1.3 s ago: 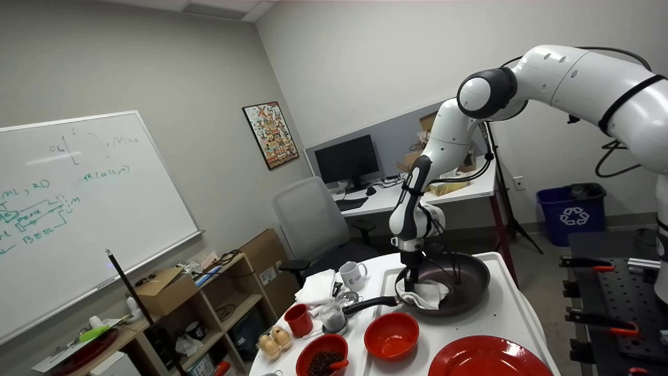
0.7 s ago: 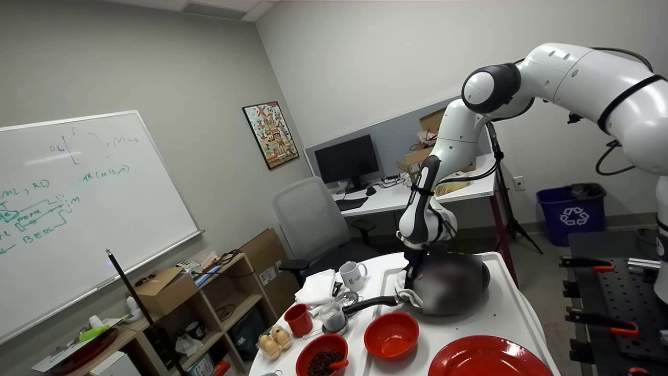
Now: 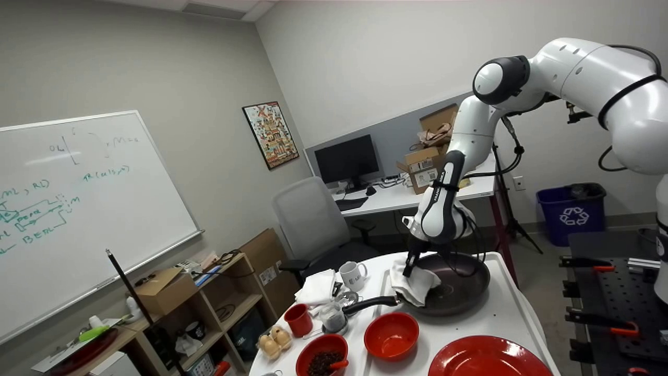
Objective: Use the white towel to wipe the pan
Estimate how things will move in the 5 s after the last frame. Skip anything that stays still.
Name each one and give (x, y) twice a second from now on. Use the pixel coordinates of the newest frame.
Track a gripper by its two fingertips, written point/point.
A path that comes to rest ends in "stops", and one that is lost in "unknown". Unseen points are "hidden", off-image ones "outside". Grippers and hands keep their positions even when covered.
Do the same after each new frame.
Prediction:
white towel: (413, 283) (400, 262) (392, 244) (407, 261) (406, 273) (401, 289) (407, 312) (411, 332) (412, 335) (414, 348) (408, 360)
gripper: (405, 276)/(404, 277) (394, 257)/(393, 259) (387, 240)/(386, 241) (399, 257)/(399, 258) (397, 267)/(396, 268) (392, 279)/(391, 281) (400, 298)/(398, 300) (403, 324)/(402, 327) (403, 322)/(402, 325) (406, 338)/(405, 341) (398, 357)/(397, 360)

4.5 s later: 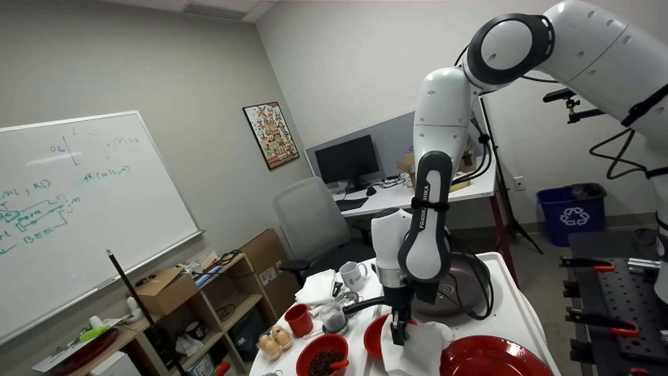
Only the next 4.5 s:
white towel: (414, 349) (408, 361) (408, 365) (410, 369) (411, 373) (410, 372) stops
gripper: (406, 339)/(405, 342) (397, 358)/(396, 361) (395, 374)/outside outside outside outside outside outside (376, 353)/outside (398, 319)/(385, 345)

